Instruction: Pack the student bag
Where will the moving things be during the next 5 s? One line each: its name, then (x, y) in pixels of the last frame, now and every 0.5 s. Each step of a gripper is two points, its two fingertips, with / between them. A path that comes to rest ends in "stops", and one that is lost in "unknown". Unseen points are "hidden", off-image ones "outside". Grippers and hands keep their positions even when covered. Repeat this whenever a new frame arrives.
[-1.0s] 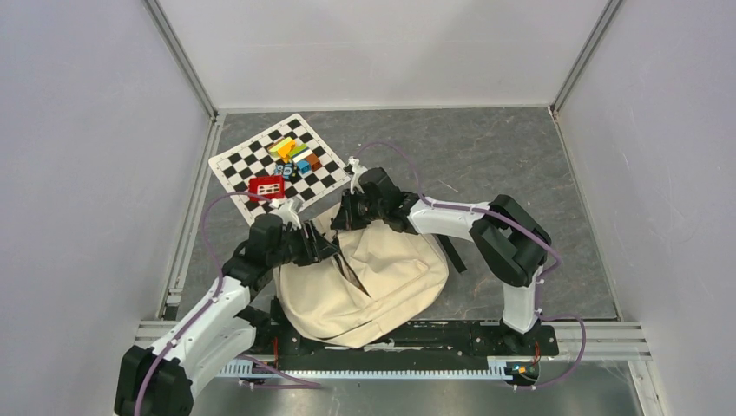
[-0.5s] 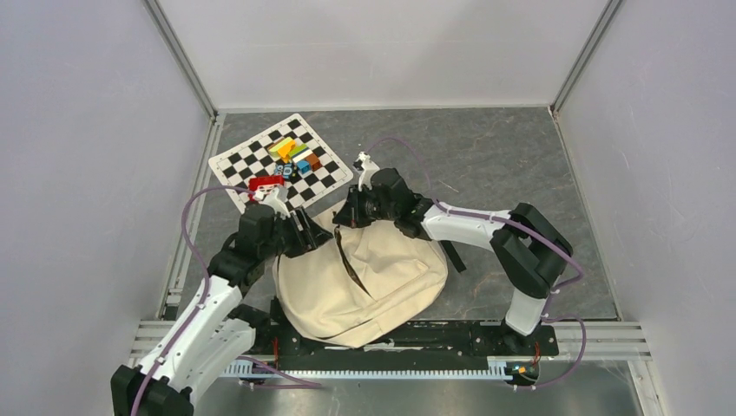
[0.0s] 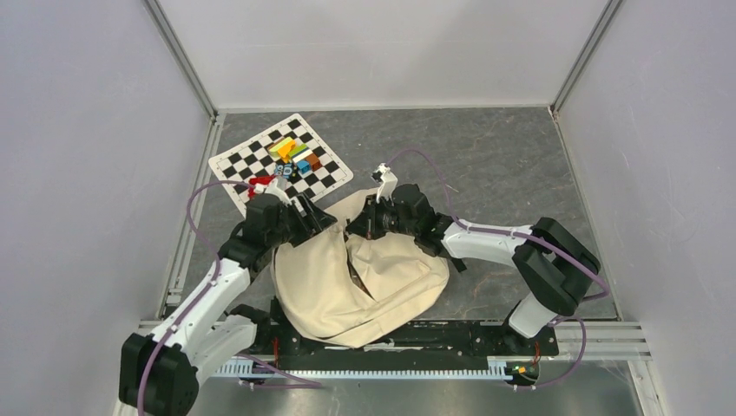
cream backpack with black straps: (360, 271) (360, 271) (361, 271) (365, 272) (365, 272) (363, 269) (360, 262) (358, 256) (359, 256) (366, 253) (381, 240)
robot's left gripper: (318, 229)/(335, 219) (322, 230)/(340, 225) (341, 229)/(344, 229) (343, 227)/(343, 227) (342, 227)/(342, 227) (339, 223)/(339, 223) (338, 209)/(338, 209) (326, 198)/(341, 194) (333, 229)/(355, 227) (354, 246)/(354, 246) (369, 223)/(369, 223)
robot's right gripper: (347, 228)/(347, 228) (345, 230)/(345, 230) (345, 230)/(345, 230) (348, 240)/(348, 240) (349, 246)/(349, 246) (354, 258)/(354, 258) (359, 273)/(359, 273) (361, 278)/(361, 278) (361, 279)/(361, 279) (365, 276)/(365, 276) (373, 262)/(373, 262)

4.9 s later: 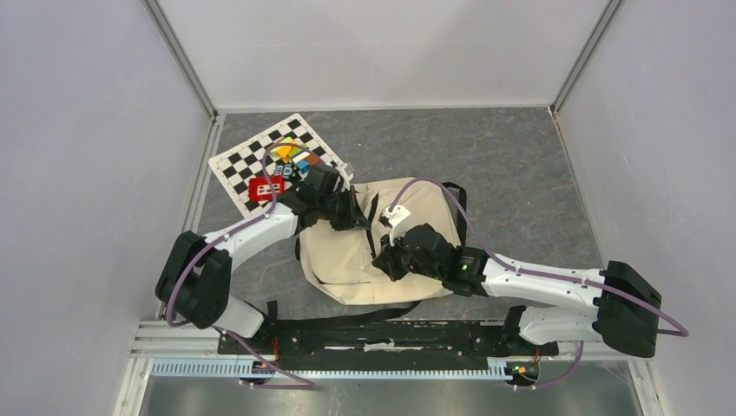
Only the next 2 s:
cream backpack with black straps: (381, 241) (388, 233) (391, 223) stops
robot's left gripper: (368, 224)/(368, 224) (378, 210)/(378, 210) (373, 182)/(389, 179) (344, 160)/(367, 159) (246, 173)/(275, 161)
robot's right gripper: (373, 263)/(373, 263) (380, 256)/(380, 256) (372, 254)/(396, 238) (412, 208)/(442, 197) (489, 181)/(523, 183)

